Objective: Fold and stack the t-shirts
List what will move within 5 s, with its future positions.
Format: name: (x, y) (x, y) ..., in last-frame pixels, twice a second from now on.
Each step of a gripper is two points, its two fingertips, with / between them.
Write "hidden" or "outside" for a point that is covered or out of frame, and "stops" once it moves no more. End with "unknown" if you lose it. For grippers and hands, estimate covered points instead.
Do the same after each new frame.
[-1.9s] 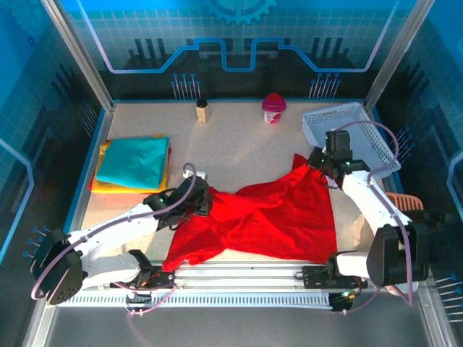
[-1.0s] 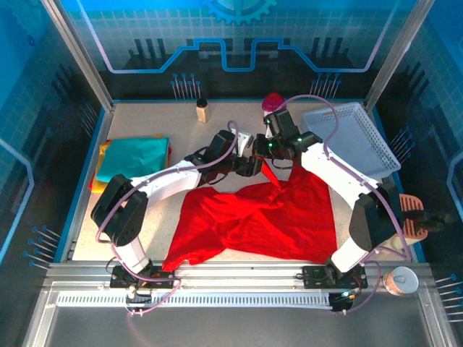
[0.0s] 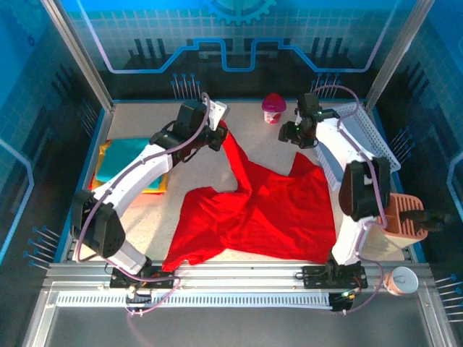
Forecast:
red t-shirt: (256, 210) (256, 207) (256, 204) (255, 194) (252, 186) (249, 187) stops
robot's left gripper: (225, 131)/(225, 131) (216, 136)/(217, 136) (209, 128)/(209, 129) (188, 104)/(188, 104) (192, 91)/(192, 91) (177, 79)/(191, 89) (155, 115)/(181, 120) (153, 191)/(175, 185) (166, 244)/(183, 238) (168, 268)/(179, 264) (166, 270)/(180, 265)
robot's right gripper: (283, 139)/(296, 142) (291, 155)/(301, 156) (296, 155)/(297, 155) (308, 133)/(308, 133) (309, 127)/(310, 128) (309, 126)/(309, 127) (293, 119)/(315, 129) (286, 147)/(310, 154) (293, 191)/(318, 198) (304, 210)/(325, 219) (307, 220)/(326, 229)

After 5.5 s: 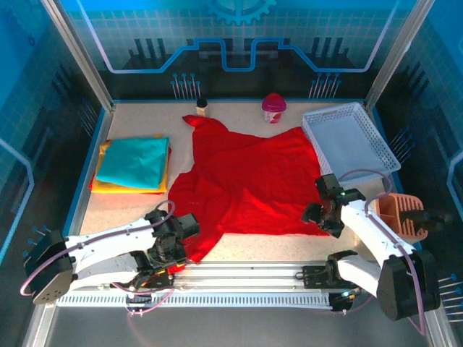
red t-shirt: (248, 188) (248, 188) (248, 188) (246, 183) (246, 167) (250, 143) (250, 139) (245, 165) (240, 190) (240, 193) (241, 194)
robot's left gripper: (164, 270)/(176, 265) (167, 269)/(178, 266) (174, 265)/(176, 264) (179, 246)/(179, 246) (171, 156)/(171, 156) (148, 71)/(148, 71) (85, 76)/(85, 76) (112, 58)/(112, 58) (165, 100)/(165, 100) (177, 103)/(177, 103) (171, 129)/(171, 128)
robot's right gripper: (308, 221)/(328, 231) (310, 226)/(327, 234) (317, 228)/(318, 228) (315, 218)/(316, 218) (313, 149)/(314, 149) (331, 83)/(332, 83) (366, 86)/(367, 86) (357, 90)/(357, 90) (294, 135)/(295, 135) (298, 134)/(299, 134) (300, 144)/(301, 144)

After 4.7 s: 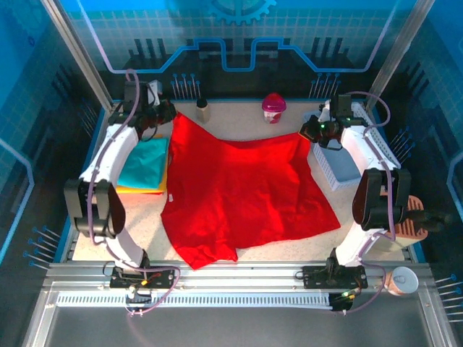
red t-shirt: (241, 192) (241, 195) (250, 191) (249, 185) (245, 190) (246, 197) (248, 200) stops
robot's left gripper: (174, 111)/(174, 111) (168, 129)/(169, 129) (170, 117)/(171, 117) (156, 108)/(156, 108) (163, 117)/(163, 116) (170, 144)/(170, 144) (170, 173)/(171, 173) (170, 190)/(170, 190) (164, 213)/(174, 204) (176, 181)/(186, 174) (191, 167)/(199, 162)
robot's right gripper: (301, 133)/(301, 134) (302, 142)/(302, 142) (333, 132)/(333, 132) (306, 133)/(306, 134) (305, 132)/(305, 132) (302, 142)/(303, 143) (305, 158)/(306, 158) (309, 166)/(309, 166) (303, 162)/(316, 169) (291, 144)/(305, 150) (290, 150)/(302, 155)

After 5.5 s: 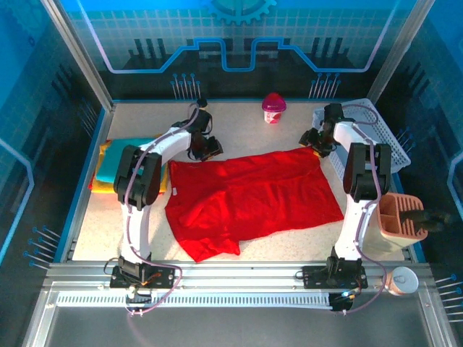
red t-shirt: (249, 201) (250, 201) (252, 199) (257, 196) stops
pale blue plastic basket: (360, 141) (362, 140) (365, 140) (370, 140) stops
robot's left gripper: (212, 157)/(219, 154) (201, 163)/(208, 160) (178, 166)/(186, 163) (181, 153)/(187, 150) (183, 157)/(184, 157) (167, 153)/(167, 153) (178, 155)/(183, 152) (183, 159)/(185, 158) (175, 156)/(175, 156) (169, 155)/(175, 152) (190, 157)/(199, 154)
robot's right gripper: (302, 145)/(313, 152) (290, 149)/(302, 156) (300, 149)/(310, 155) (305, 149)/(315, 156) (305, 149)/(316, 155) (307, 149)/(316, 156) (307, 149)/(316, 156) (307, 149)/(316, 156) (308, 150)/(316, 156) (307, 148)/(317, 156) (292, 143)/(311, 150)

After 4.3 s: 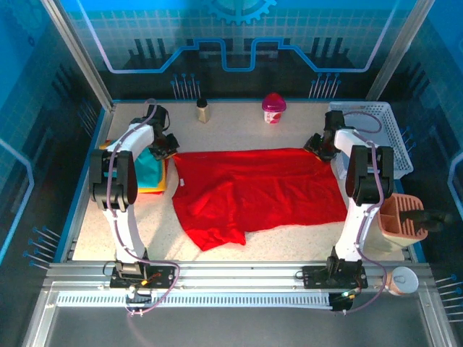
red t-shirt: (255, 193) (255, 193) (255, 192) (253, 187) (251, 182) stops
robot's left gripper: (171, 155)/(172, 154) (177, 151)/(185, 148) (196, 173)/(205, 170) (192, 161)/(200, 159) (193, 155)/(202, 154) (204, 197)/(212, 198) (200, 186)/(207, 187) (197, 179)/(203, 181) (193, 169)/(199, 171) (202, 177)/(207, 178) (201, 183)/(207, 185)
robot's right gripper: (308, 150)/(317, 156) (299, 141)/(317, 150) (284, 160)/(302, 166) (277, 154)/(295, 160) (277, 152)/(295, 157) (277, 170)/(295, 175) stops

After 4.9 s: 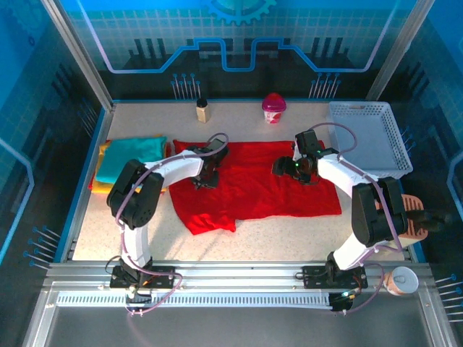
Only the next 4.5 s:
robot's left gripper: (201, 182)/(207, 184) (202, 184)/(206, 185) (201, 182)/(205, 183) (203, 182)/(203, 183) (217, 193)/(217, 193) (218, 196)/(225, 197) (195, 179)/(206, 179) (196, 168)/(205, 167) (194, 173)/(205, 171) (183, 231)/(194, 228)
robot's right gripper: (276, 172)/(293, 177) (276, 172)/(293, 177) (276, 172)/(293, 177) (275, 172)/(292, 177) (275, 173)/(291, 178) (275, 173)/(291, 178) (274, 179)/(291, 183) (270, 174)/(288, 179) (266, 172)/(289, 176) (261, 181)/(284, 184)

